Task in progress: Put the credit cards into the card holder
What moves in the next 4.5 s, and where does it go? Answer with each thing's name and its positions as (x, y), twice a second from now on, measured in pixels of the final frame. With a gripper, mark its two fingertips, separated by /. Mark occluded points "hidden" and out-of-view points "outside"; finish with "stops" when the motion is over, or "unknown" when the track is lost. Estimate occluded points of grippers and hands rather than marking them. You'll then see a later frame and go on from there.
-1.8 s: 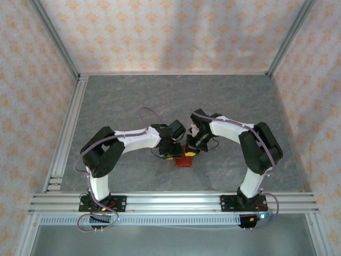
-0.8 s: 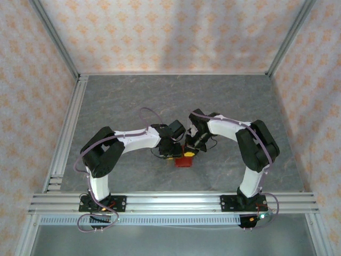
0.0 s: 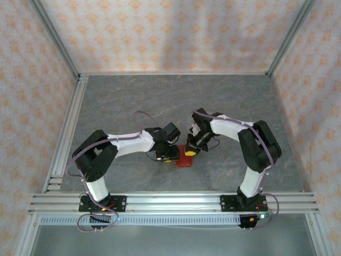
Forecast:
robot's left gripper: (171, 159)/(177, 159) (171, 159)/(177, 159) (171, 160)/(178, 159) (171, 160)/(177, 159) (171, 159)/(177, 158) (148, 135)/(164, 132) (104, 122)/(126, 119) (90, 129)/(109, 124) (98, 123)/(116, 119) (98, 123)/(116, 119)
robot's right gripper: (187, 154)/(187, 154) (187, 153)/(187, 153) (187, 153)/(187, 153) (187, 154)/(187, 154) (187, 154)/(187, 154) (183, 135)/(193, 138) (212, 109)/(231, 115) (234, 123)/(252, 129) (231, 118)/(249, 123) (230, 117)/(248, 122)

